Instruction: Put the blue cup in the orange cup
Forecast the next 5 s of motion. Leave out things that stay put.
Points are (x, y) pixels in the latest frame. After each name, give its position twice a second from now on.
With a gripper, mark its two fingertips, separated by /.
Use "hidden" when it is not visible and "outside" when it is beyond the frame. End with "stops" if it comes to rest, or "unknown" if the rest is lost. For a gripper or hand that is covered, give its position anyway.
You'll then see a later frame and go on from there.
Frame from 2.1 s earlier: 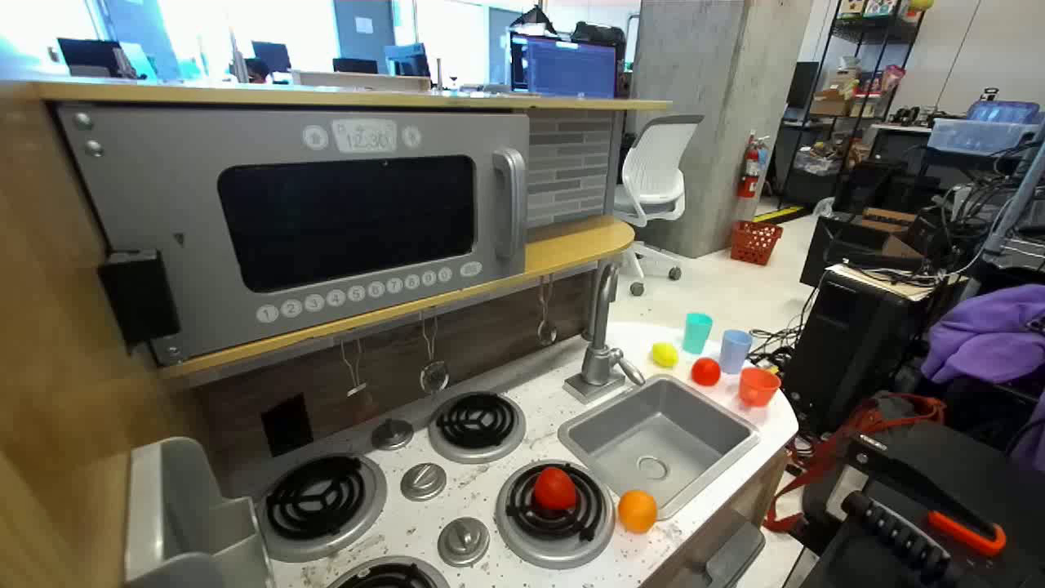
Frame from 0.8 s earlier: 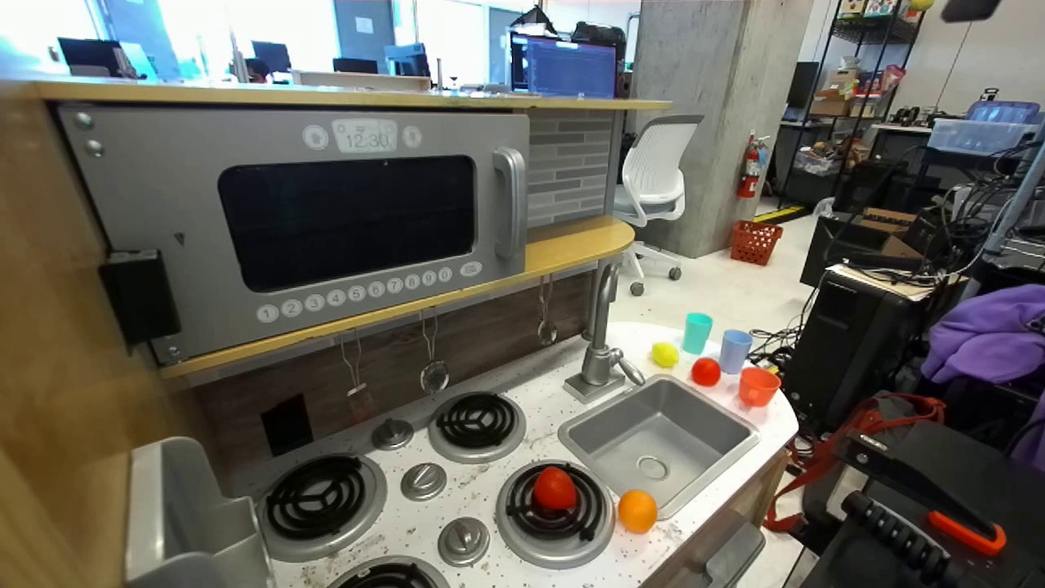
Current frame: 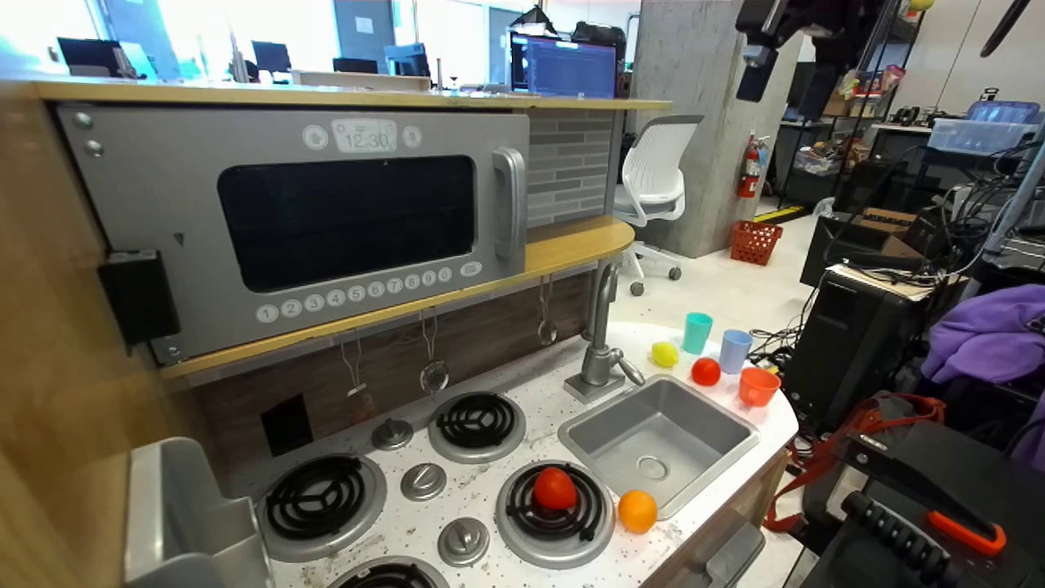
gripper: (806, 117)/(749, 102) (819, 149)/(776, 145) (806, 209)/(763, 210) (777, 258)/(737, 261) (770, 292)/(731, 297) (764, 317)/(726, 324) (753, 325)/(718, 335) (736, 326)/(702, 337) (725, 328)/(692, 338) (735, 332)/(702, 342) (740, 341)/(713, 350)

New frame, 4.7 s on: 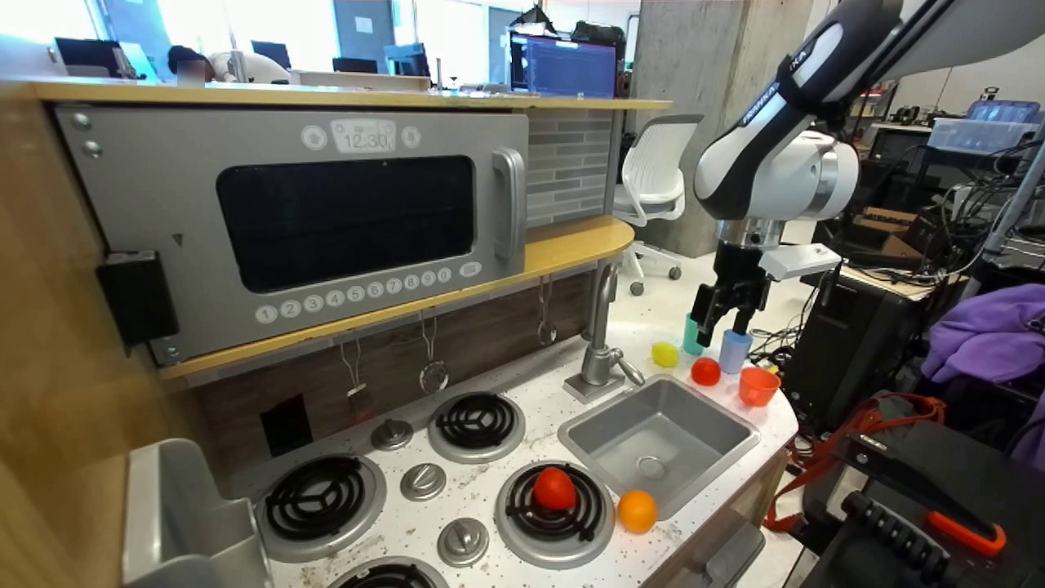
blue cup: (735, 351) (735, 351) (745, 354) (749, 330) (770, 316) (787, 342) (788, 355) (783, 357) (771, 361) (764, 369) (764, 374)
gripper: (738, 334)/(704, 345) (743, 346)/(721, 353) (746, 352)/(744, 353) (742, 326)/(741, 327) (771, 307)/(769, 307) (789, 335)/(788, 335) (787, 358)/(786, 358) (783, 355)/(781, 355) (765, 353)/(763, 354) (761, 362)/(759, 362) (767, 350)/(742, 352)

